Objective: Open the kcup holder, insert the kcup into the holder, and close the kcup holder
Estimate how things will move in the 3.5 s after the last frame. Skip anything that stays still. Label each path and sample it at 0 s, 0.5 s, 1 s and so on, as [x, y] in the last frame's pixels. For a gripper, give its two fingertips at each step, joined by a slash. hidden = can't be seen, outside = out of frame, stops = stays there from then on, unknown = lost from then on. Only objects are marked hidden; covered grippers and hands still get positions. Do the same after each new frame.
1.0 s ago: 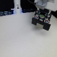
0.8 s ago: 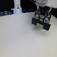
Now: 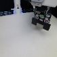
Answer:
black k-cup holder drawer with silver handle: [42, 20] [42, 20] [42, 20] [42, 20] [42, 19] [43, 17] [43, 16] [43, 15]
robot gripper with teal finger pads: [35, 14]/[44, 16] [34, 19]/[43, 22] [34, 25]/[44, 28] [35, 27]/[44, 29] [37, 27]/[45, 27] [39, 24]/[46, 24] [41, 21]/[47, 20] [42, 18]/[48, 17]

